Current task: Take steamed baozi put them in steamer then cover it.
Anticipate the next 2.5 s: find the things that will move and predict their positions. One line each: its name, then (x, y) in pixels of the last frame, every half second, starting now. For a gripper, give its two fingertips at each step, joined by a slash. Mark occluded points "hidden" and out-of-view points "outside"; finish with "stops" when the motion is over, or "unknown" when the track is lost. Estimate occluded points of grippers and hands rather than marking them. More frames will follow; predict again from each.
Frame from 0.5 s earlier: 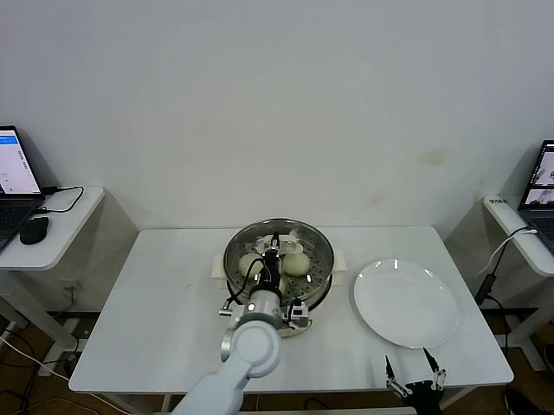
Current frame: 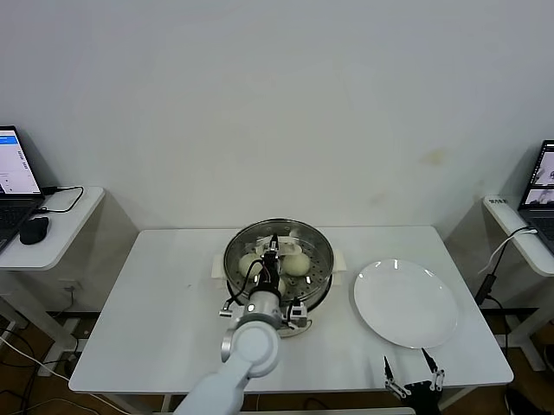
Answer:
robot's left gripper: (275, 234)/(275, 236) (274, 231)/(275, 241) (270, 229)/(276, 253) (233, 236)/(260, 259) (178, 293)/(221, 300) (168, 346)/(208, 346)
robot's right gripper: (422, 350)/(386, 357) (419, 349)/(383, 357) (417, 350)/(382, 358) (415, 351)/(380, 359) (415, 353)/(380, 362) (413, 355)/(377, 365)

